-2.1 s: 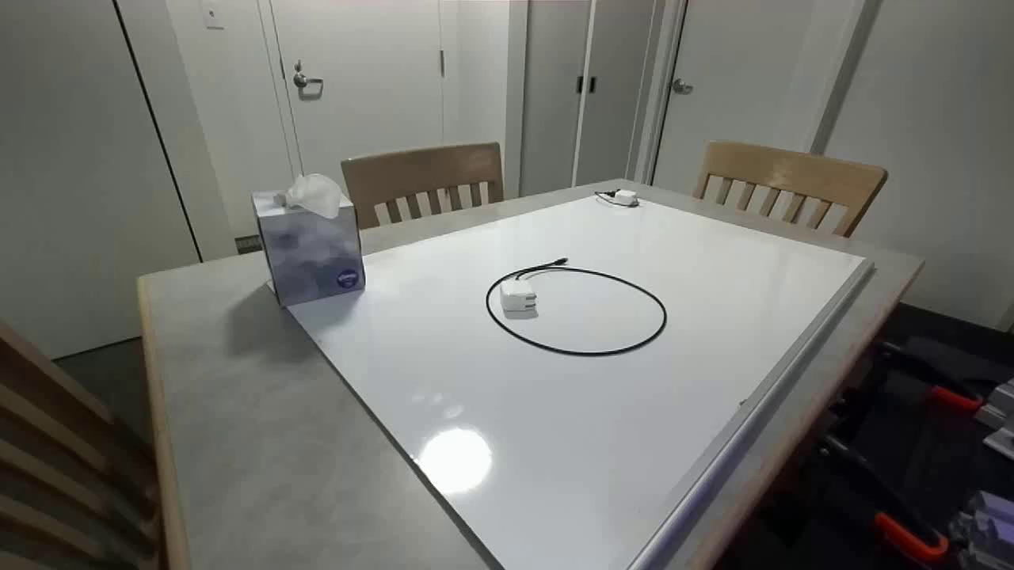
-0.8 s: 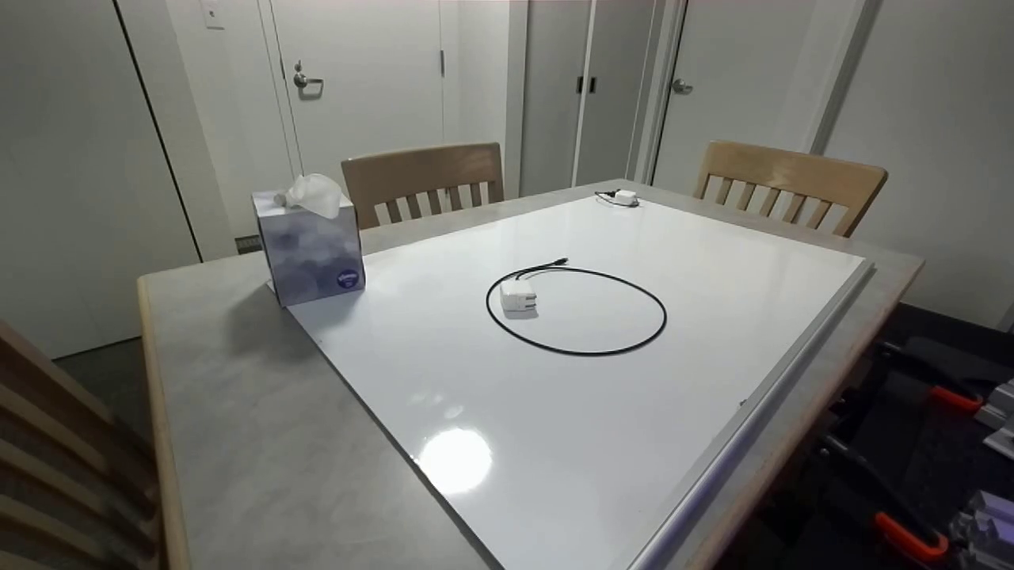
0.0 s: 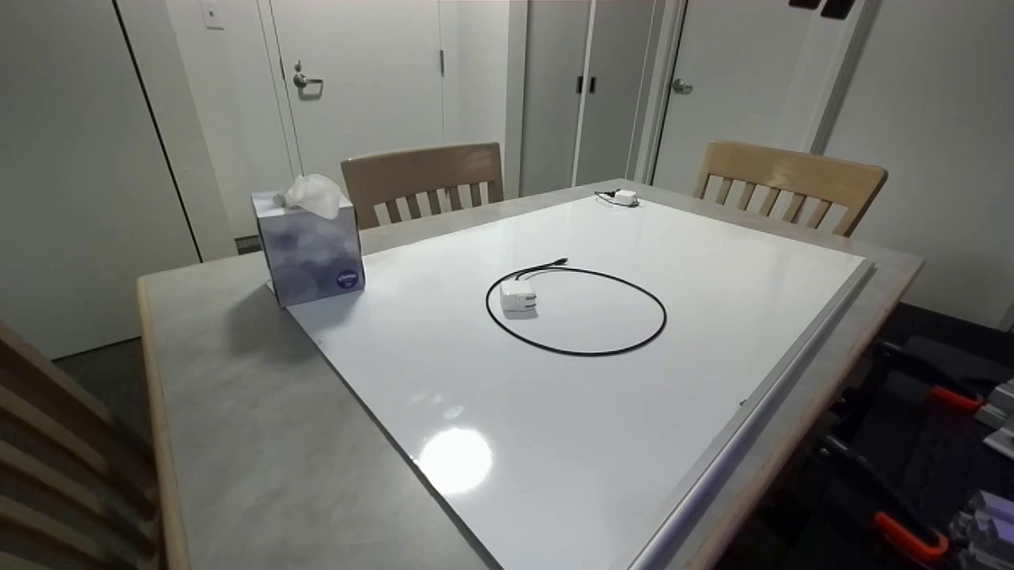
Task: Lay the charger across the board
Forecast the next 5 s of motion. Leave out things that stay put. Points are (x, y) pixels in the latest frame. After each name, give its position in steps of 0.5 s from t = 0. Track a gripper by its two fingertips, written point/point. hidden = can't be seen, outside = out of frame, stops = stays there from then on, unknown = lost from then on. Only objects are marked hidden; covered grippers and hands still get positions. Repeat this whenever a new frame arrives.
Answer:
gripper: (829, 12)/(804, 4) (823, 17)/(795, 9) (816, 14)/(788, 6) (816, 14)/(788, 7) (815, 13)/(784, 7) (761, 19)/(704, 14) (752, 20)/(697, 19) (665, 49)/(600, 44) (575, 103)/(504, 87) (572, 107)/(502, 93) (568, 159)/(498, 153)

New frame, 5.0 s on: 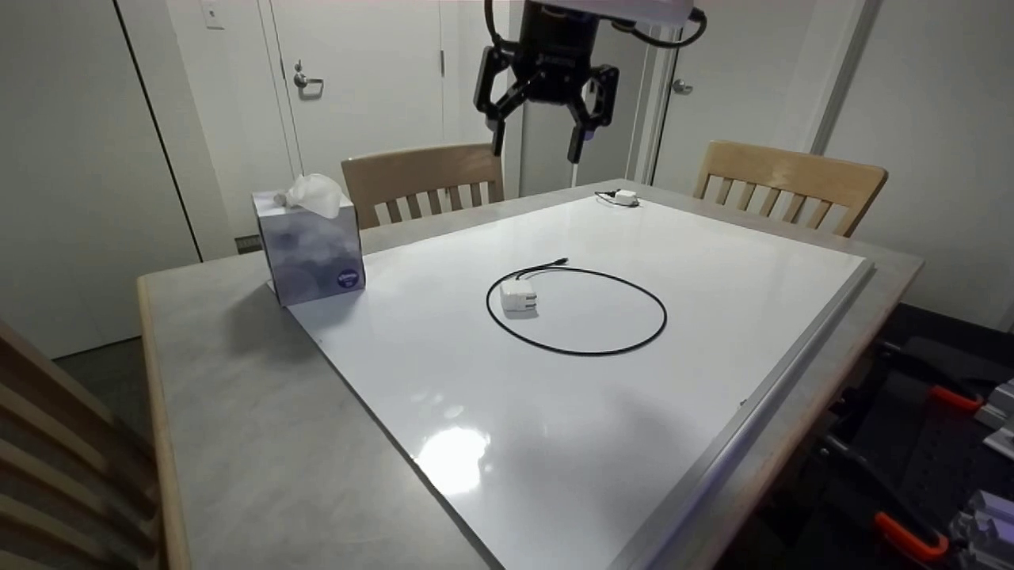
white charger block: (518, 295) (518, 295) (518, 295) (518, 295) (518, 295) (518, 295) (518, 295) (518, 295) (519, 295) (523, 286) (530, 258)
gripper: (568, 159)/(498, 153) (556, 196)/(490, 194) (557, 232)/(494, 234) (557, 264)/(496, 266) (543, 267)/(484, 269) (548, 277)/(491, 282) (550, 284)/(494, 289) (547, 289)/(499, 292) (546, 297)/(502, 299) (539, 299)/(508, 300) (536, 268)/(506, 266)

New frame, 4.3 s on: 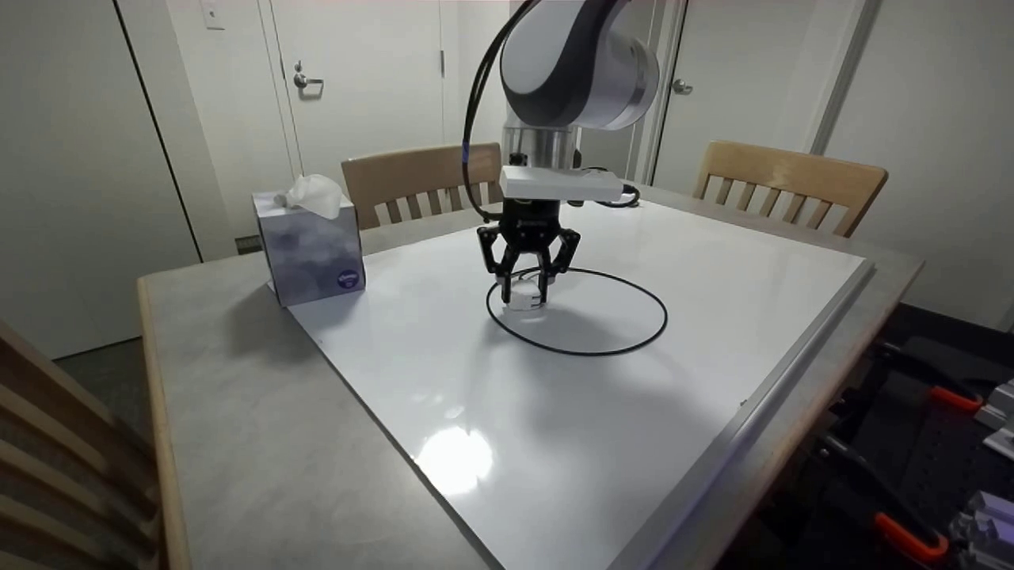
white charger block: (521, 295) (527, 267) (534, 240) (544, 217) (572, 210) (597, 203) (626, 199) (635, 201) (662, 211) (668, 217) (672, 222)
black charger cable: (575, 307) (575, 302) (575, 296) (576, 291) (581, 288) (585, 285) (594, 280) (600, 277) (610, 283) (614, 288) (617, 291)
gripper: (539, 300)/(508, 300) (536, 284)/(505, 284) (547, 235)/(518, 228) (553, 229)/(524, 222) (593, 215)/(570, 206) (606, 214)/(584, 204) (632, 209)/(614, 199) (642, 211)/(627, 199) (659, 219)/(651, 207) (665, 221)/(660, 209) (665, 228)/(665, 217)

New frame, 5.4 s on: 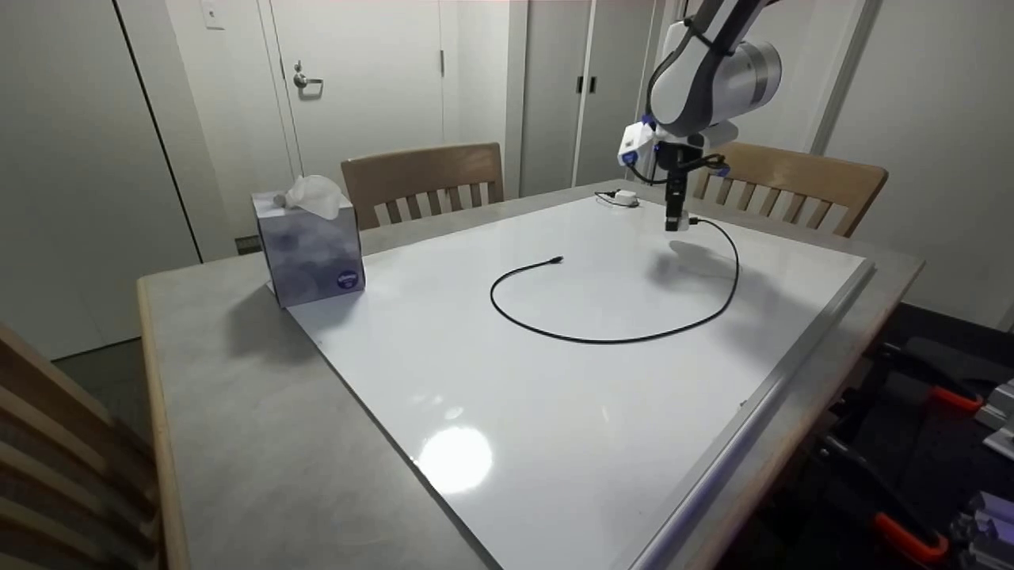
white charger block: (677, 222) (676, 228) (675, 234) (675, 238) (676, 236) (699, 234) (730, 235) (742, 240) stops
gripper: (672, 229)/(672, 216) (672, 242)/(680, 233) (669, 242)/(680, 234) (665, 242)/(680, 237) (667, 238)/(685, 236) (678, 231)/(700, 236) (730, 236)/(755, 239) (732, 246)/(780, 248) (704, 241)/(749, 239) (686, 238)/(724, 228) (677, 240)/(703, 227)

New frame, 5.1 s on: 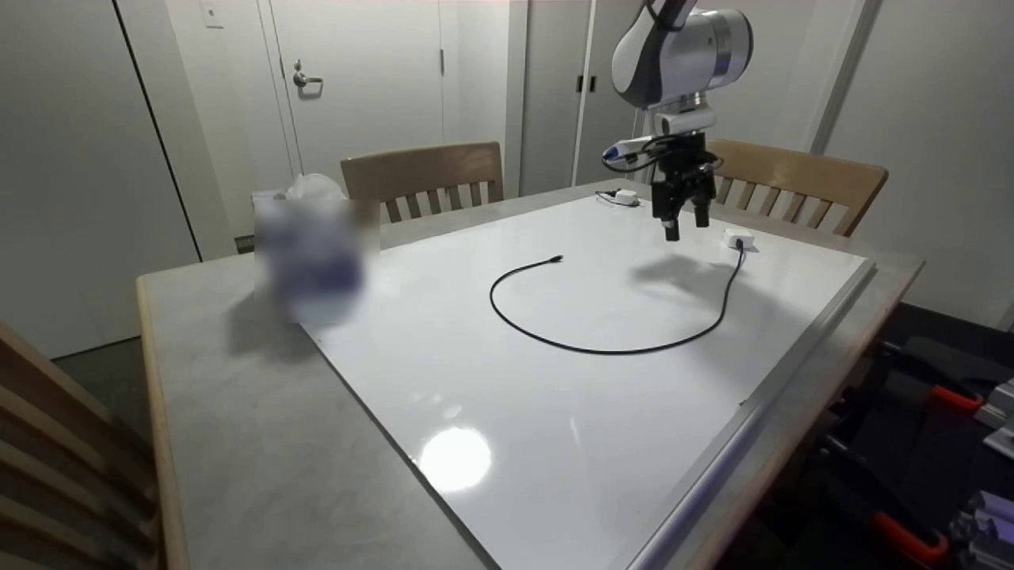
gripper: (677, 240)/(702, 227) (676, 240)/(700, 226) (661, 253)/(669, 230) (657, 260)/(651, 236) (651, 261)/(643, 236) (624, 266)/(605, 242) (582, 262)/(554, 239) (579, 261)/(550, 239) (588, 264)/(560, 245) (588, 270)/(560, 254) (588, 267)/(560, 254)

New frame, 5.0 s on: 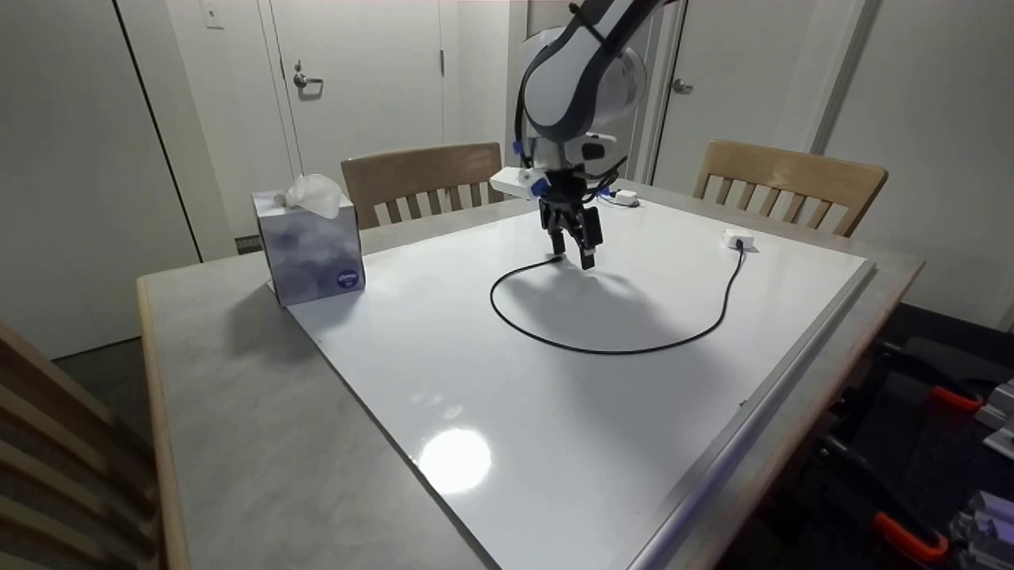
black charger cable: (615, 307) (615, 307) (615, 307) (615, 306) (613, 307) (613, 307) (610, 312) (607, 320) (603, 324) (599, 330) (594, 334)
gripper: (588, 267)/(560, 254) (576, 268)/(549, 255) (564, 265)/(546, 255) (548, 259)/(545, 256) (546, 258)/(543, 256) (545, 255)/(542, 254) (532, 259)/(529, 259) (510, 266)/(506, 265) (491, 270)/(487, 271) (470, 277)/(466, 277) (441, 287)/(437, 287)

